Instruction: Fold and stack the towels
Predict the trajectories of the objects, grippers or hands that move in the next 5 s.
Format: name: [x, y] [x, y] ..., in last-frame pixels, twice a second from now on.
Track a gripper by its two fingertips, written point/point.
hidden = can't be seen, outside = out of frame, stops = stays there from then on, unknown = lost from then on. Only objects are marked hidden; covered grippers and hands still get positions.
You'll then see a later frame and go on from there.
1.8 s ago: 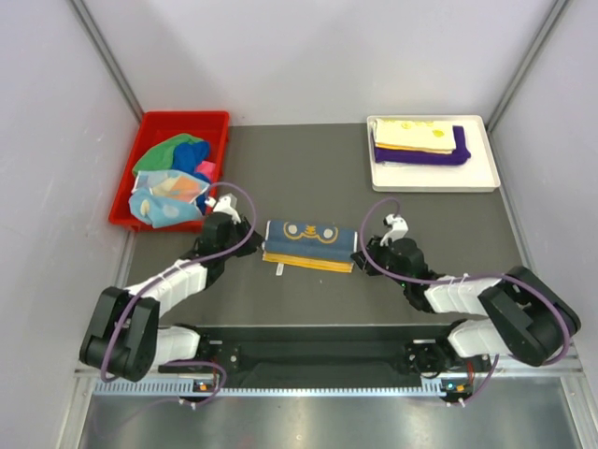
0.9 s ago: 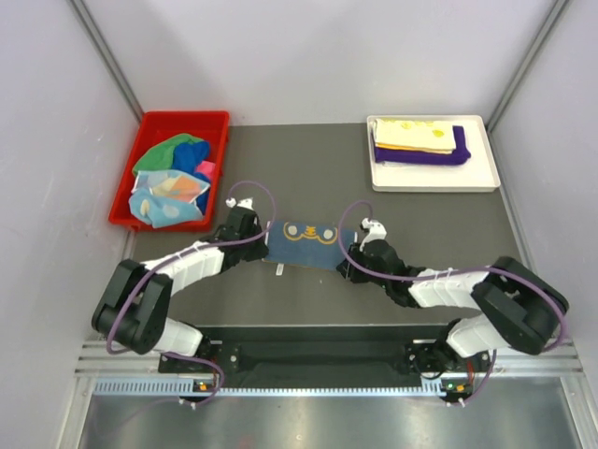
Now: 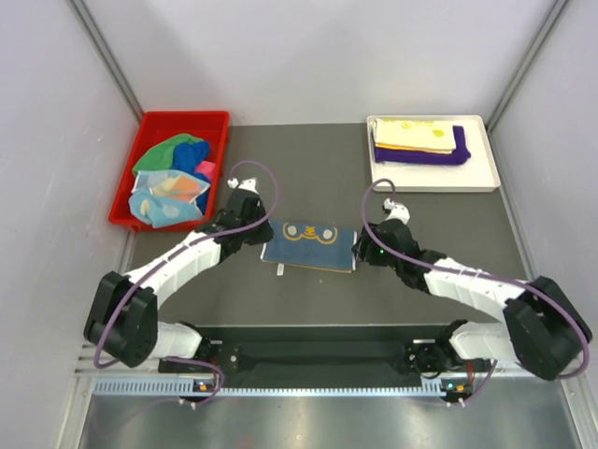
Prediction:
dark blue and yellow towel: [309, 246] [309, 246] [307, 245] [317, 207] [347, 157] [366, 133] [373, 119] [386, 111] [400, 115] [407, 129] [411, 129]
robot's left gripper: [271, 234]/[273, 234] [275, 236]/[276, 236] [273, 236]/[274, 236] [271, 222]/[272, 222] [272, 221]/[273, 221] [275, 221]/[276, 221] [277, 221]/[278, 221] [278, 222]/[279, 222] [279, 223]/[281, 224] [281, 225]/[283, 225] [276, 211]/[281, 211]
robot's right gripper: [354, 248]/[371, 250] [336, 246]/[352, 248] [339, 247]/[339, 247] [346, 181]/[346, 181] [371, 131]/[371, 131] [377, 116]/[377, 116] [382, 104]/[382, 104] [400, 89]/[401, 89] [422, 94]/[422, 94] [421, 131]/[444, 128] [425, 125]/[456, 130]

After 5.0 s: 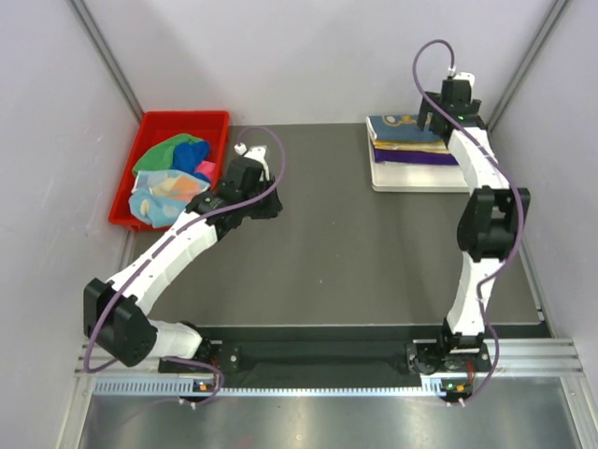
light blue polka-dot towel: [167, 197] [167, 197] [167, 197] [167, 199] [177, 196] [199, 186] [314, 229] [336, 275] stops
robot's left gripper: [274, 207]/[280, 207] [193, 190]/[207, 181] [164, 211]/[180, 195] [163, 215]/[165, 213] [160, 190]/[160, 190] [203, 167]/[203, 167] [327, 218]/[327, 218] [334, 305]/[344, 307] [280, 237]/[292, 232] [281, 225]/[290, 221] [302, 226]/[314, 223]
robot's right gripper: [424, 125]/[455, 130] [354, 168]/[385, 169] [341, 197]/[370, 196] [337, 199]/[366, 197] [337, 199]/[366, 197] [337, 192]/[366, 190] [358, 184]/[390, 185] [360, 227]/[390, 226] [331, 210]/[361, 206] [322, 218]/[347, 214] [351, 219]/[353, 218]

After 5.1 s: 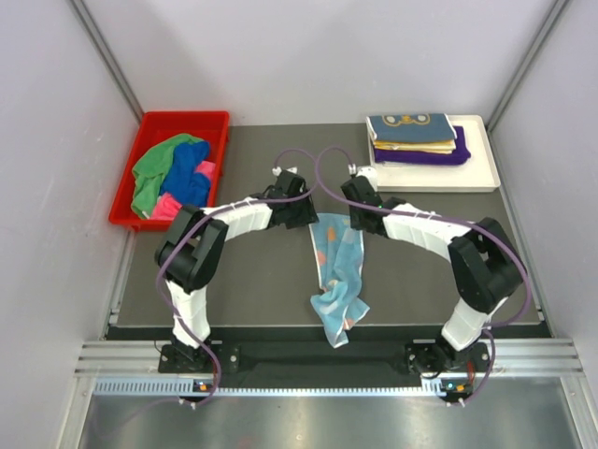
light blue polka-dot towel: [338, 274] [342, 270] [346, 266] [347, 266] [347, 266] [347, 265] [345, 261] [336, 245] [323, 226] [316, 216] [311, 215]
robot's left gripper: [305, 224]/[317, 220] [309, 213]/[318, 211] [307, 211]/[321, 209] [305, 216]/[318, 215] [306, 217]/[317, 216] [313, 216]/[318, 216] [309, 218]/[309, 218] [285, 185]/[285, 185] [256, 179]/[256, 179] [243, 167]/[243, 167] [240, 150]/[240, 150]
robot's right gripper: [360, 220]/[361, 219] [380, 220]/[382, 220] [382, 220]/[396, 221] [382, 218]/[394, 220] [383, 219]/[390, 219] [384, 219]/[389, 219] [386, 218]/[387, 218] [377, 182]/[377, 182] [375, 166]/[375, 166] [384, 158]/[384, 158] [371, 142]/[371, 142]

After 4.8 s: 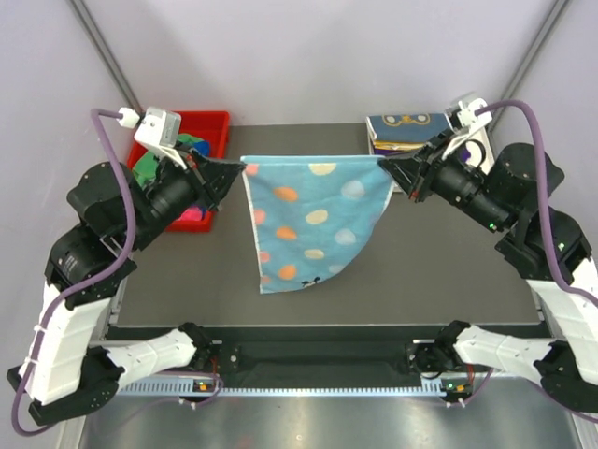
light blue polka-dot towel: [311, 217] [310, 210] [316, 199] [316, 221] [315, 231] [315, 235] stops
robot's left gripper: [240, 162]/[240, 162] [253, 126]/[253, 126] [268, 126]/[268, 126] [273, 174]/[273, 174] [268, 201]/[268, 201] [271, 216]/[271, 216] [269, 227]/[269, 227] [268, 238]/[268, 238] [268, 248]/[268, 248] [265, 244]/[265, 244] [262, 256]/[266, 256]
robot's right gripper: [382, 156]/[383, 156] [354, 121]/[354, 121] [349, 122]/[350, 121] [354, 171]/[354, 171] [352, 202]/[352, 202] [356, 220]/[356, 220] [355, 232]/[356, 232] [354, 241]/[355, 240] [354, 247]/[354, 247] [352, 247]/[352, 247] [349, 259]/[355, 257]

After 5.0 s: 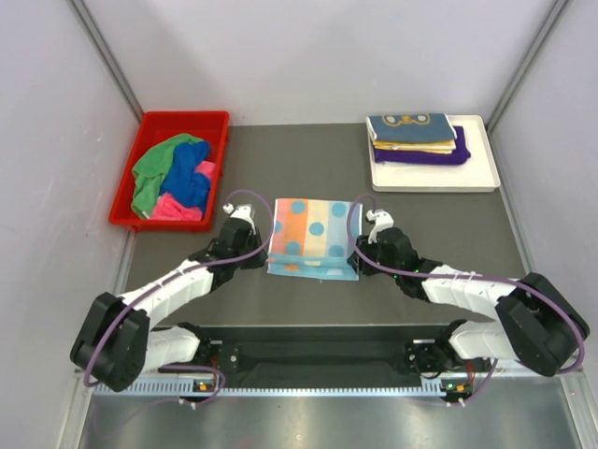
robot's left gripper: [261, 256]/[266, 256] [261, 248]/[266, 247] [263, 263]/[267, 263] [280, 209]/[285, 209] [298, 197]/[301, 197] [293, 198]/[296, 197] [292, 196]/[295, 196] [292, 196]/[295, 196] [290, 196]/[295, 195] [278, 187]/[287, 187] [283, 193]/[289, 193]
robot's right gripper: [349, 259]/[356, 258] [353, 259]/[364, 258] [353, 266]/[361, 266] [337, 217]/[343, 218] [312, 197]/[313, 198] [322, 195]/[323, 196] [331, 185]/[332, 186] [328, 208]/[329, 208] [348, 204]/[349, 205] [356, 205]/[357, 206] [362, 209]/[363, 210]

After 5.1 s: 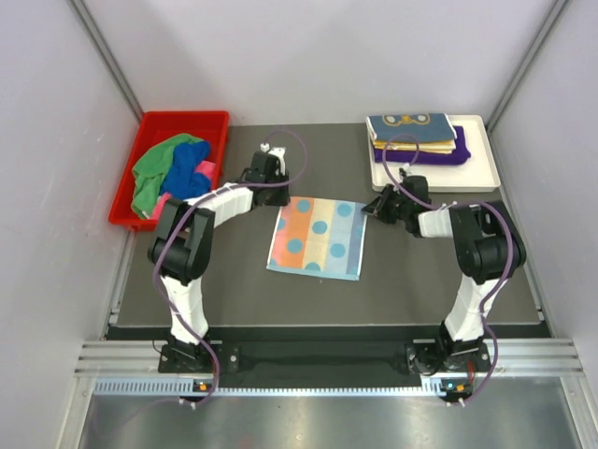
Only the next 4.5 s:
robot's left gripper: [282, 200]/[288, 200] [274, 200]/[281, 200] [279, 201]/[289, 201] [279, 200]/[289, 200] [275, 198]/[284, 198] [274, 198]/[280, 198] [278, 197]/[279, 197] [277, 192]/[277, 192] [276, 192]/[276, 192] [274, 206]/[274, 206]
robot's right gripper: [363, 210]/[365, 211] [367, 205]/[370, 206] [365, 204]/[370, 205] [359, 205]/[364, 206] [353, 200]/[359, 201] [351, 199]/[358, 199] [352, 198]/[354, 198] [354, 197]/[355, 197] [358, 194]/[359, 194] [354, 210]/[355, 210]

